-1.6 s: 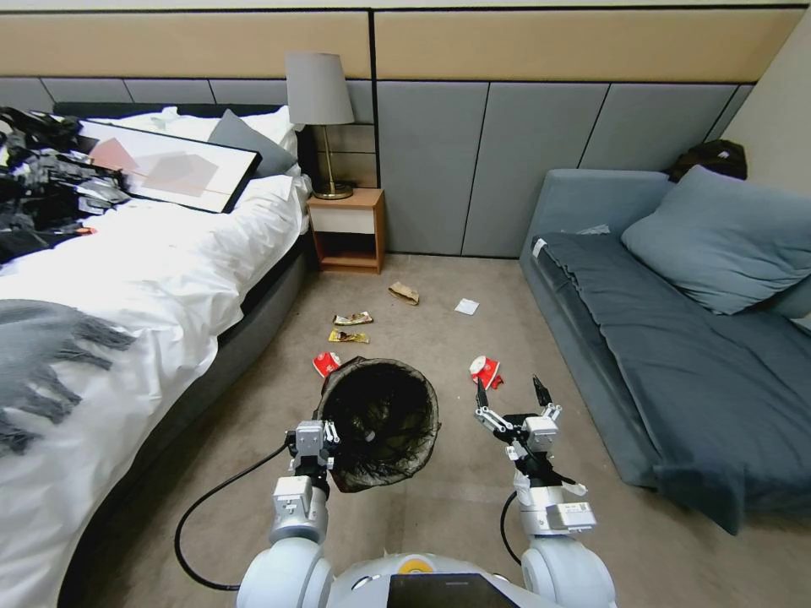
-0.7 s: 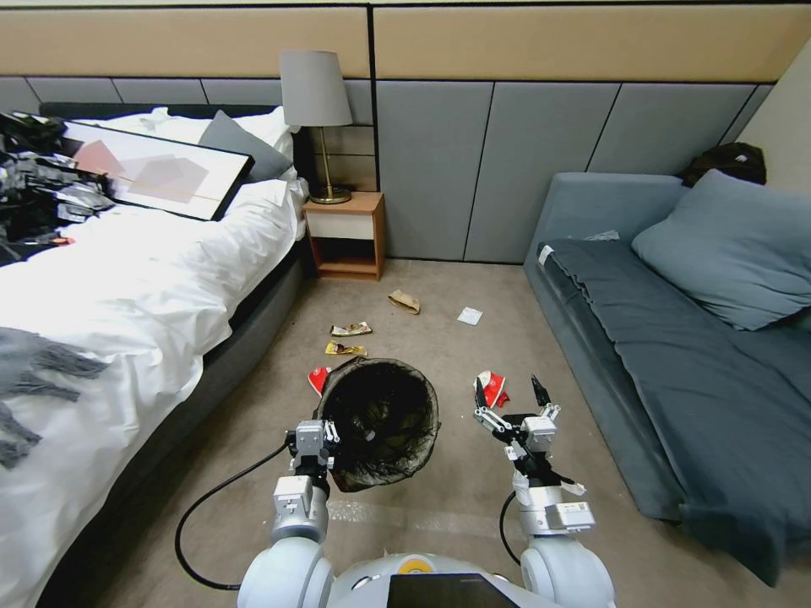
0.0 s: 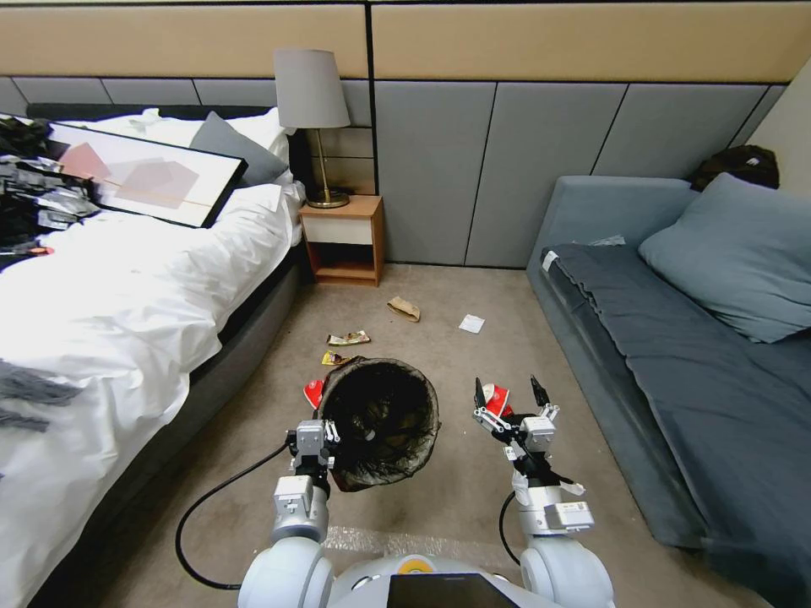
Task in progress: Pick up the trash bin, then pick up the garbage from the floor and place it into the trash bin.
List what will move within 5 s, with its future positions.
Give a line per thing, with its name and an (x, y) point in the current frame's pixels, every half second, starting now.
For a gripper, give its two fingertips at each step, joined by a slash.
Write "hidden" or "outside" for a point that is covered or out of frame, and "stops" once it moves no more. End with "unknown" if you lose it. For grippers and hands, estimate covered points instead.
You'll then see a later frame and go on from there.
crushed red and white paper cup: (494, 400) (498, 419) (502, 437) (504, 449) (507, 456) stops
small red wrapper: (507, 413) hidden hidden hidden hidden hidden hidden hidden (527, 466) stops
white paper tissue: (471, 323) (474, 332) (477, 341) (479, 347) stops
robot's right gripper: (528, 377)/(476, 381) (528, 378)/(476, 381) (528, 378)/(476, 382) (528, 379)/(476, 382) (525, 377)/(473, 382) (541, 375)/(491, 375) (538, 391)/(498, 385) (523, 407)/(488, 402) (513, 427)/(480, 424) (515, 431)/(483, 428) (517, 434)/(485, 429)

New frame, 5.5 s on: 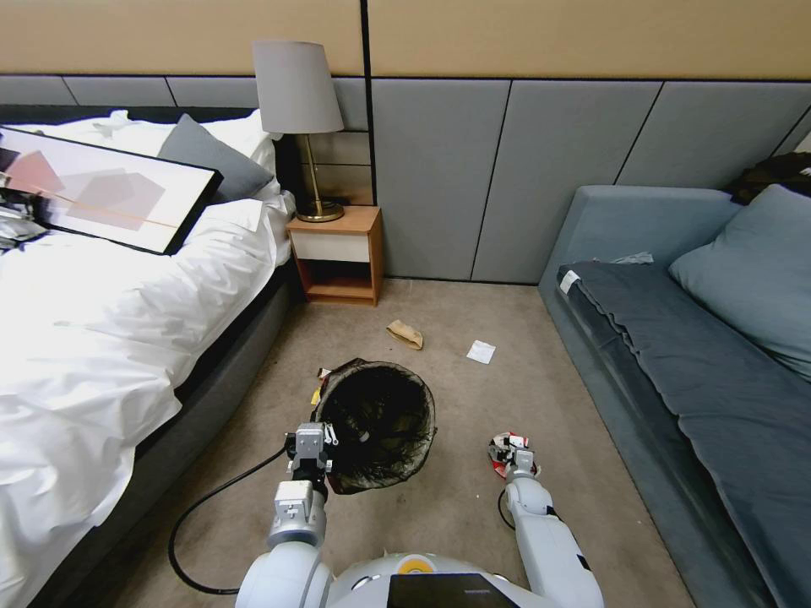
crushed red and white paper cup: (508, 456) (508, 454) (508, 451) (507, 434) (496, 386) (464, 340) (400, 379) (386, 405) (387, 416) (384, 419) (380, 422)
robot's right gripper: (521, 446)/(493, 442) (511, 446)/(498, 443) (505, 444)/(505, 444) (505, 432)/(505, 432) (500, 371)/(500, 371) (460, 329)/(460, 329) (394, 375)/(393, 375) (380, 403)/(379, 403) (381, 412)/(381, 412) (392, 412)/(376, 421) (404, 408)/(370, 428)

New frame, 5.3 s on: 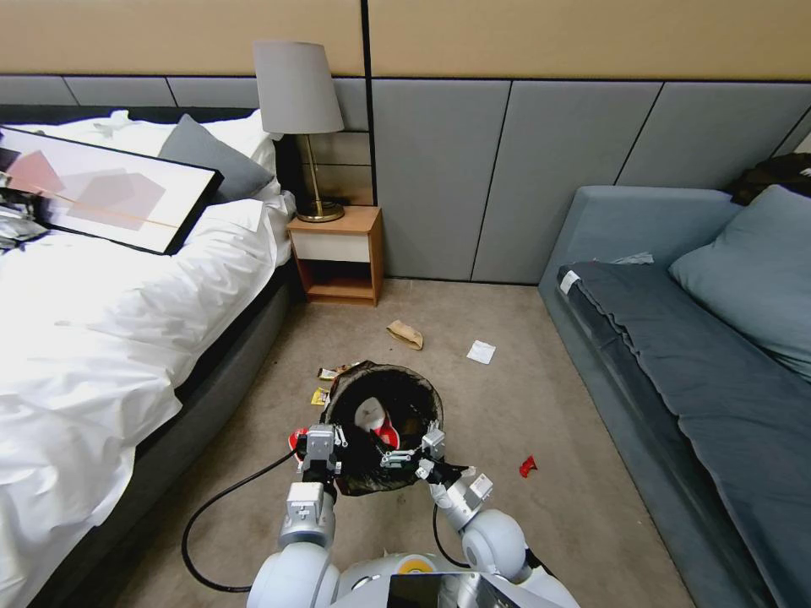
robot's right gripper: (406, 407)/(371, 428) (417, 380)/(375, 404) (536, 370)/(481, 370) (551, 375)/(494, 372) (560, 382)/(508, 375) (549, 427)/(510, 419) (547, 455)/(511, 446) (549, 466)/(514, 457) (546, 470)/(512, 460) (540, 478)/(507, 467) (534, 472)/(506, 463)

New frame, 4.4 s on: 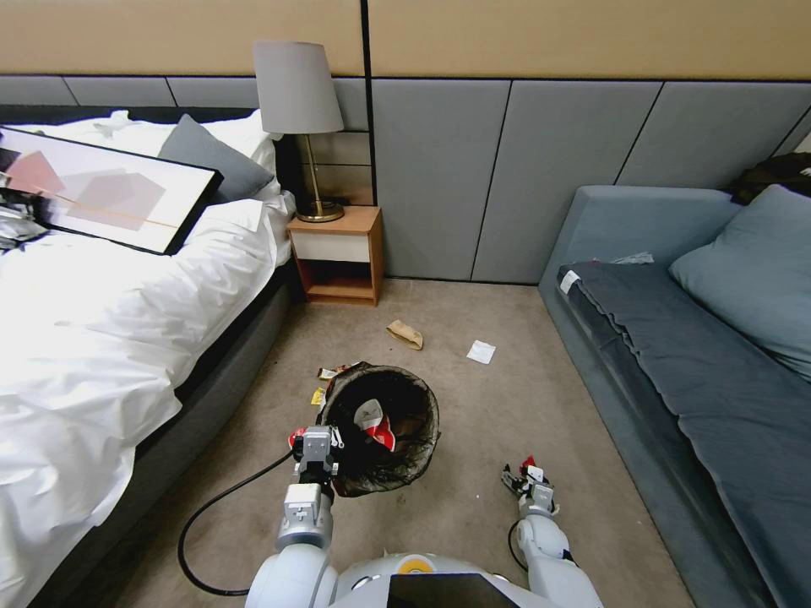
trash bin with black liner: (379, 428) (380, 431) (380, 431) (381, 431) (381, 429) (388, 433) (390, 433) stops
small red wrapper: (527, 466) (527, 466) (522, 466) (523, 471) (526, 472) (515, 413) (448, 381) (400, 409) (389, 423) (392, 435) (394, 438)
robot's left gripper: (328, 407)/(329, 407) (329, 409)/(330, 409) (330, 409)/(331, 409) (330, 409)/(331, 409) (329, 408)/(330, 408) (338, 411)/(339, 411) (340, 411)/(341, 411) stops
robot's right gripper: (541, 477)/(508, 466) (536, 472)/(506, 463) (530, 475)/(511, 469) (526, 478)/(524, 478) (528, 476)/(528, 476) (514, 410)/(514, 410) (441, 361)/(441, 361) (388, 411)/(388, 411) (385, 423)/(383, 425) (402, 405)/(377, 428) (412, 402)/(373, 437)

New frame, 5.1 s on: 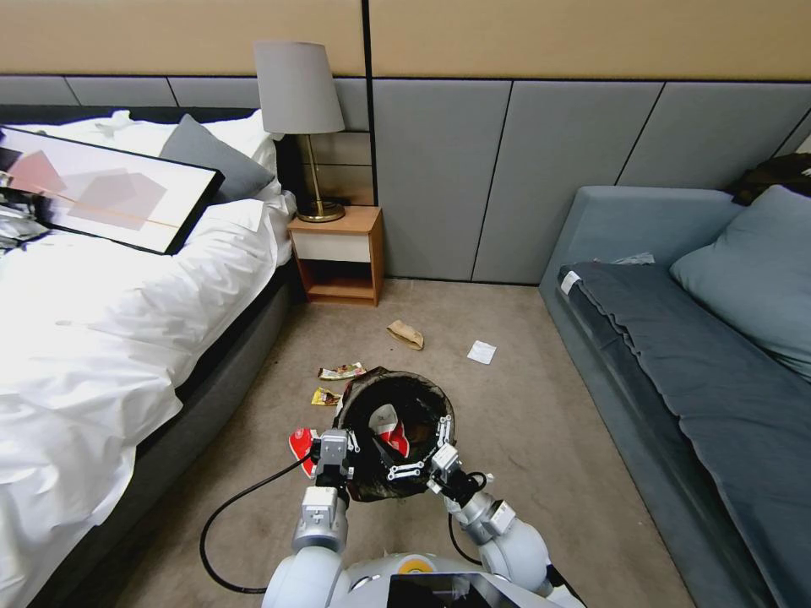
white paper tissue: (482, 352) (482, 352) (482, 352) (482, 354) (484, 361) (488, 376) (497, 399) (506, 427) (512, 449) stops
robot's right gripper: (412, 401)/(373, 436) (500, 364)/(447, 373) (540, 392)/(486, 391) (542, 394)/(489, 392) (546, 391)/(493, 389) (547, 391)/(494, 388) (547, 391)/(494, 389) (547, 391)/(494, 389) (548, 387)/(494, 387) (549, 383)/(494, 384) (548, 399)/(499, 394)

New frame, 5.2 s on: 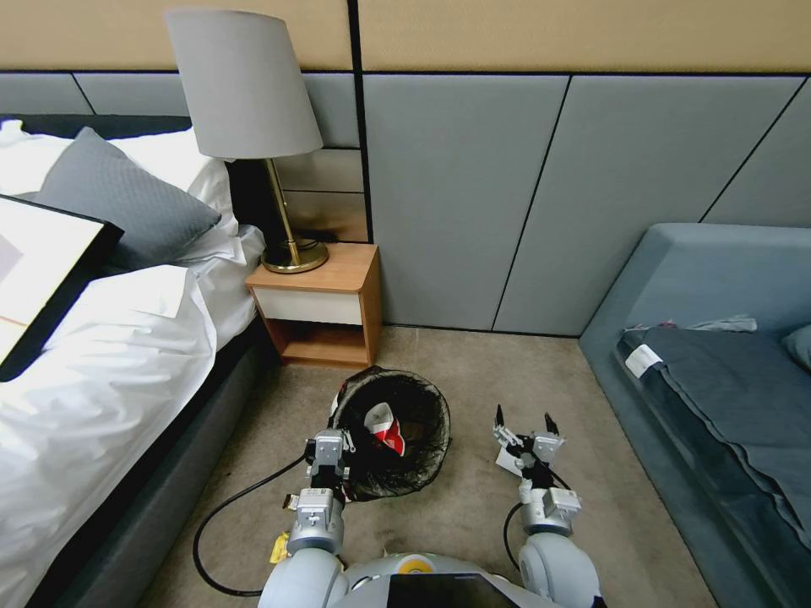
white paper tissue: (516, 455) (516, 455) (516, 455) (516, 455) (516, 455) (517, 454) (522, 453) (523, 444) (509, 404) (495, 364) (403, 386)
robot's right gripper: (542, 416)/(497, 410) (533, 439)/(495, 434) (541, 451)/(504, 445) (541, 456)/(507, 449) (535, 463)/(502, 456) (530, 463)/(504, 458) (521, 466)/(513, 464) (522, 465)/(522, 465) (520, 448)/(520, 448) (487, 371)/(487, 371) (402, 403)/(402, 403)

